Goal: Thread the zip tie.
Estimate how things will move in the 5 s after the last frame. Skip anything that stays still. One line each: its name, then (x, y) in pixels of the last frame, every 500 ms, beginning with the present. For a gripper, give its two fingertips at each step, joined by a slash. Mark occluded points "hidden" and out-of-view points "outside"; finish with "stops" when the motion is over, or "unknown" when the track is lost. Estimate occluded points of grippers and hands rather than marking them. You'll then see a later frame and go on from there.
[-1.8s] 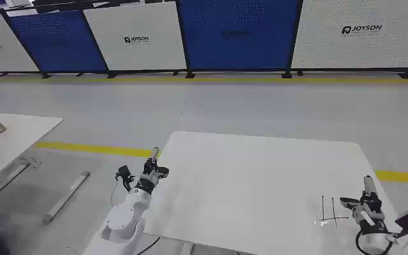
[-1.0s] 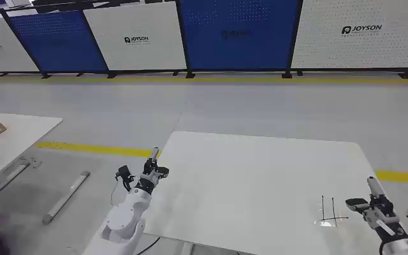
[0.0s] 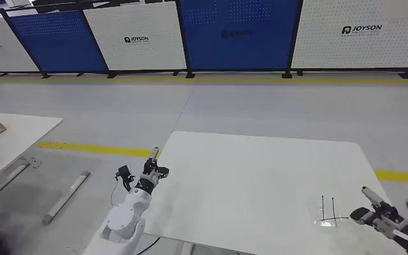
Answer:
robot's right gripper: (364, 188)/(353, 211) (364, 188)/(353, 212) (379, 190)/(368, 219) (374, 193)/(366, 221) (367, 208)/(361, 231) (360, 202)/(359, 226) (354, 203)/(355, 226) (352, 207)/(354, 226) (349, 212)/(351, 223) (346, 212)/(348, 221) (343, 212)/(345, 218)

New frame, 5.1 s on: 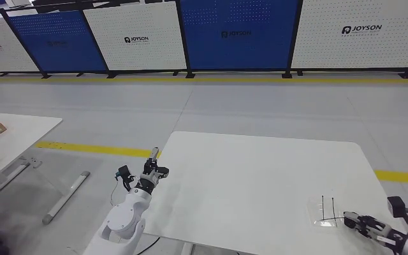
black zip tie: (333, 219) (333, 219) (338, 213) (334, 210) (329, 207) (326, 205) (330, 196) (332, 189) (328, 190) (320, 192) (312, 193)
robot's left gripper: (164, 168)/(156, 146) (164, 168)/(156, 146) (164, 168)/(156, 146) (164, 168)/(156, 146) (164, 168)/(156, 146) (164, 168)/(156, 146) (164, 168)/(156, 146) (164, 168)/(156, 146) (164, 168)/(156, 146) (164, 168)/(156, 146) (192, 182)/(188, 161)
robot's right gripper: (343, 212)/(345, 218) (344, 214)/(344, 215) (349, 208)/(349, 208) (352, 209)/(352, 209) (348, 203)/(348, 203) (340, 203)/(340, 203) (343, 196)/(343, 196) (348, 191)/(348, 191) (347, 190)/(347, 190) (326, 192)/(326, 192) (326, 192)/(326, 192)

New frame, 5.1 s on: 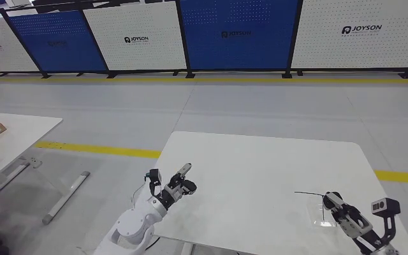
black zip tie: (310, 193) (300, 193) (293, 195) (279, 195) (271, 193) (272, 191) (268, 193) (268, 193) (269, 195) (268, 198) (260, 199)
robot's left gripper: (193, 183)/(189, 162) (203, 193)/(199, 173) (217, 209)/(213, 189) (220, 206)/(216, 185) (218, 197)/(215, 177) (218, 197)/(215, 177) (218, 197)/(215, 177) (218, 197)/(215, 177) (218, 197)/(215, 177) (221, 199)/(218, 179) (237, 205)/(238, 186)
robot's right gripper: (326, 192)/(326, 192) (319, 193)/(319, 193) (306, 195)/(306, 195) (296, 194)/(296, 194) (284, 192)/(284, 192) (286, 190)/(285, 190) (281, 192)/(281, 192) (281, 192)/(281, 192) (284, 194)/(284, 194) stops

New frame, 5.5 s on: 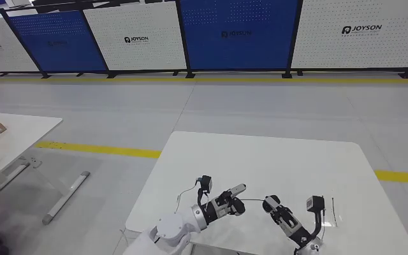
robot's left gripper: (243, 203)/(245, 184) (246, 206)/(249, 187) (248, 207)/(251, 187) (247, 203)/(248, 184) (248, 198)/(249, 184) (251, 201)/(255, 192) (252, 198)/(254, 191) (254, 196)/(254, 195) stops

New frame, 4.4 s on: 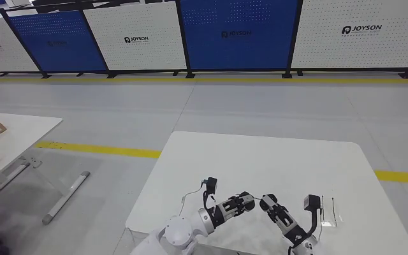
black zip tie: (250, 196) (249, 196) (248, 194) (239, 191) (232, 184) (221, 177) (219, 170) (225, 171) (232, 177) (239, 184) (237, 192)
robot's left gripper: (254, 195)/(254, 195) (254, 195)/(254, 195) (252, 192)/(252, 192) (243, 189)/(243, 188) (236, 181)/(236, 181) (219, 171)/(219, 171) (224, 165)/(224, 165) (224, 164)/(223, 164) (240, 177)/(240, 177) (243, 182)/(243, 181) (244, 190)/(244, 190)
robot's right gripper: (262, 195)/(262, 195) (262, 196)/(262, 196) (263, 194)/(262, 198) (291, 193)/(280, 203) stops

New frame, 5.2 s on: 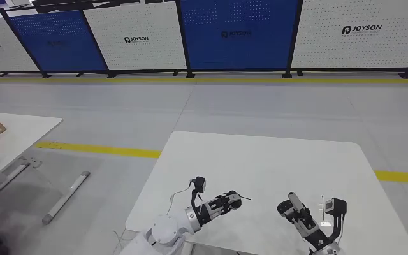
black zip tie: (237, 196) (236, 196) (232, 183) (231, 180) (232, 180) (233, 180) (238, 186) (239, 184) (240, 183) (241, 186) (241, 188)
robot's left gripper: (241, 194)/(241, 194) (240, 194)/(240, 194) (235, 178)/(234, 178) (235, 178)/(235, 178) (233, 172)/(232, 172) (236, 175)/(236, 175) (243, 185)/(243, 185) (243, 179)/(243, 179) (242, 178)/(242, 178) (245, 187)/(245, 186) (245, 187)/(245, 187)
robot's right gripper: (291, 193)/(280, 203) (291, 193)/(280, 203) (291, 193)/(280, 203) (291, 193)/(280, 203) (291, 193)/(280, 203) (291, 193)/(280, 203) (291, 193)/(280, 203) (291, 193)/(280, 203) (291, 193)/(280, 203) (291, 193)/(280, 203) (292, 189)/(288, 199)

